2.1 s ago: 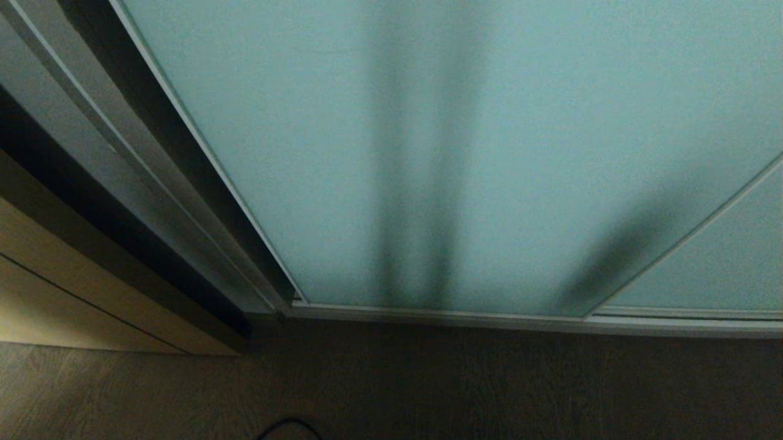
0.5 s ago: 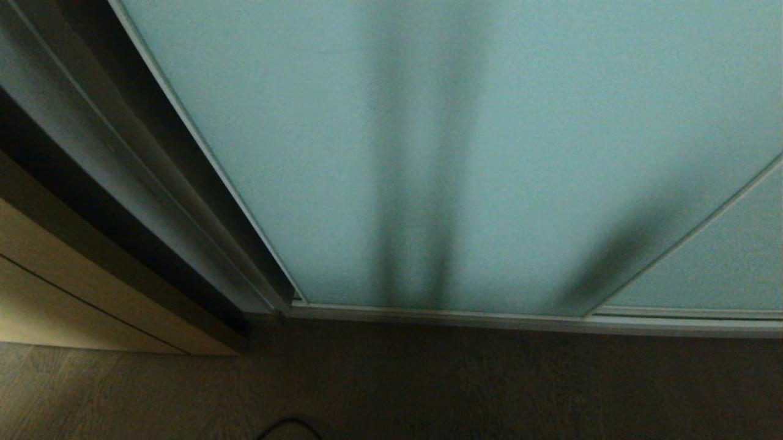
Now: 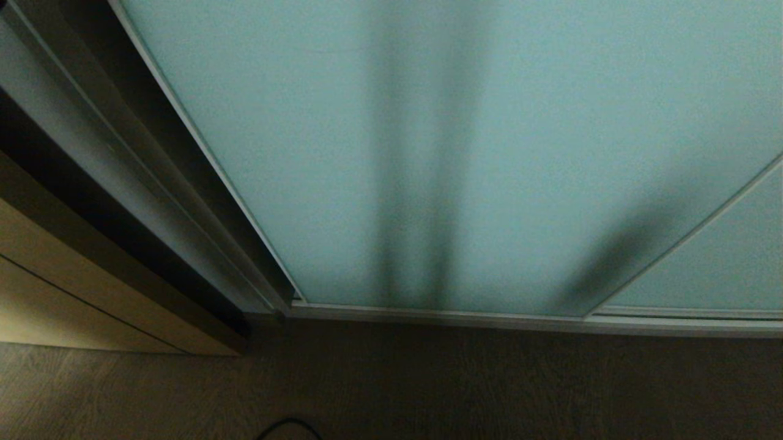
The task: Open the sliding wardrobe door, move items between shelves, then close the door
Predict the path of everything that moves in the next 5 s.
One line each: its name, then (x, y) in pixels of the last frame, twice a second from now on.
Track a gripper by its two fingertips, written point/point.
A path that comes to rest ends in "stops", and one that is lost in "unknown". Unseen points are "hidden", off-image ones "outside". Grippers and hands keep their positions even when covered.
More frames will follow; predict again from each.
frosted light-blue sliding door: (465, 137) (465, 137) (468, 137) (479, 138) (506, 142) (543, 148) (579, 155) (608, 162) (630, 167) (648, 173) (661, 178)
robot's left gripper: outside outside outside outside outside outside outside (359, 7)/(360, 7) outside outside outside

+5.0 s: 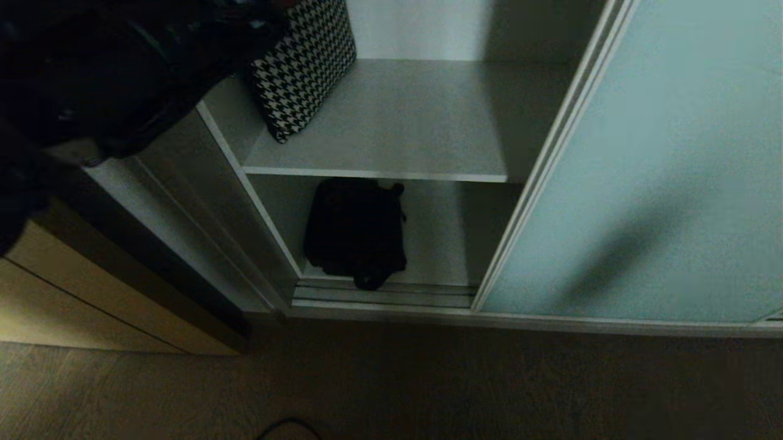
frosted light-blue sliding door: (661, 178) (673, 185) (682, 191) (687, 194) (691, 197) (693, 200) (694, 200) (694, 205) (695, 218) (698, 222) (704, 222)
black bag with straps: (355, 229) (355, 229) (355, 229) (355, 229) (355, 229) (355, 229) (355, 229) (354, 221) (351, 200) (347, 177) (341, 152)
robot's left gripper: outside (54, 104)/(55, 104) outside outside outside stops

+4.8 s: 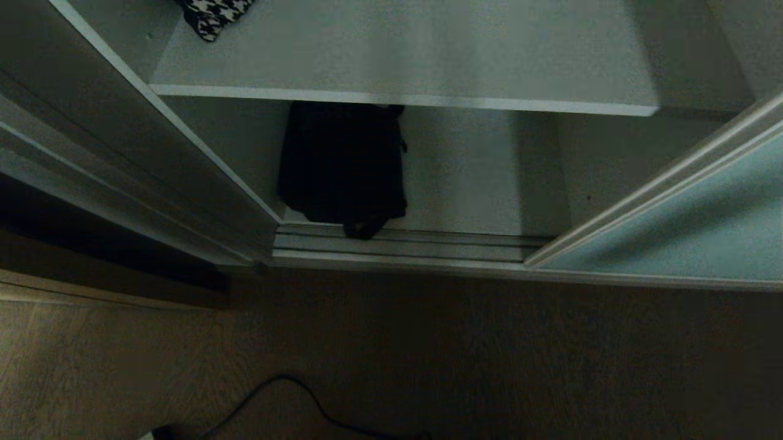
black bag with straps: (344, 163) (337, 135) (333, 122) stops
robot's left gripper: outside outside outside outside outside (199, 395)/(200, 395) (268, 304)/(269, 304) (293, 235)/(293, 235) (310, 211)/(323, 205) (301, 177)/(330, 165) (291, 173)/(330, 168)

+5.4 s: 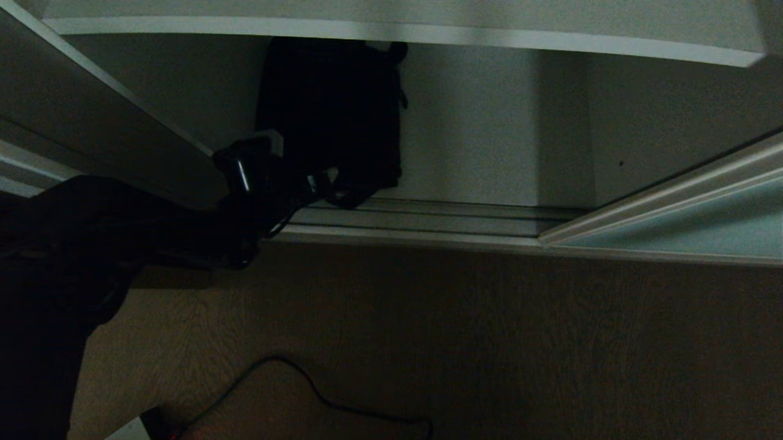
black bag with straps: (330, 117) (330, 117) (330, 117) (330, 117) (330, 117) (332, 117) (334, 117) (338, 116) (342, 116) (345, 116) (348, 120)
robot's left gripper: (281, 168)/(322, 164) (277, 170)/(323, 172) (274, 171)/(321, 178) (274, 171)/(323, 179) (266, 166)/(317, 173) (264, 165)/(314, 171) (275, 167)/(321, 166) (287, 168)/(327, 162) (306, 163)/(318, 161) (316, 161)/(321, 160) (325, 158)/(329, 157)

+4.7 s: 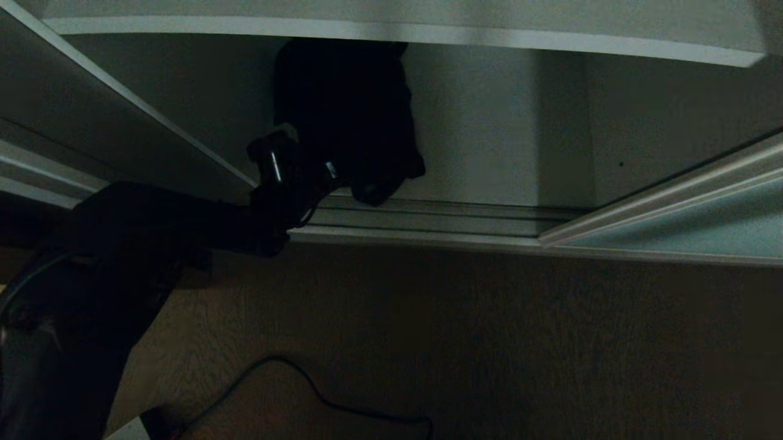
black bag with straps: (346, 116) (350, 123) (352, 141) (356, 157) (350, 187) (331, 233) (328, 264) (324, 282) (322, 293) stops
robot's left gripper: (318, 158)/(323, 157) (333, 163)/(336, 161) (332, 168)/(336, 167) (333, 166)/(336, 166) (312, 164)/(314, 164) (278, 170)/(280, 169) (207, 178)/(208, 178) (242, 245)/(243, 245) (307, 288)/(325, 289) (317, 304)/(357, 308) (339, 294)/(381, 298)

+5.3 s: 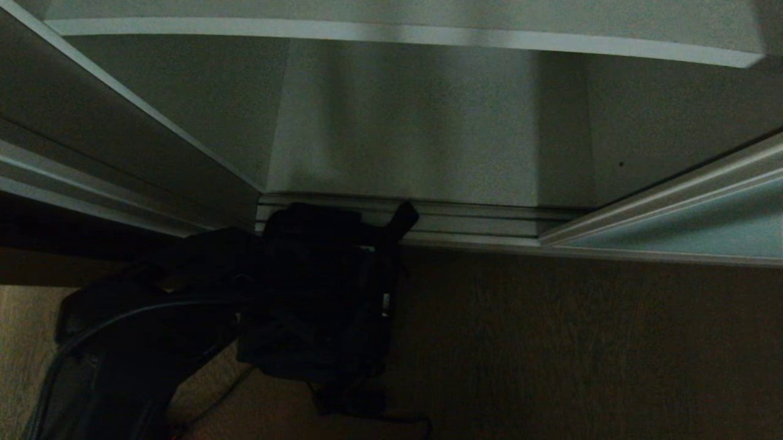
black bag with straps: (322, 293) (338, 291) (339, 291) (336, 292) (333, 292) (331, 293) (331, 293) (332, 293) (333, 293) (337, 293) (341, 292)
robot's left gripper: (342, 292)/(385, 297) (369, 277)/(409, 282) (369, 267)/(408, 282) (342, 269)/(383, 287) (284, 271)/(332, 277) (257, 287)/(306, 285) (266, 292)/(310, 281) (284, 278)/(323, 268) (291, 278)/(327, 267) (303, 272)/(318, 267) (315, 267)/(316, 267)

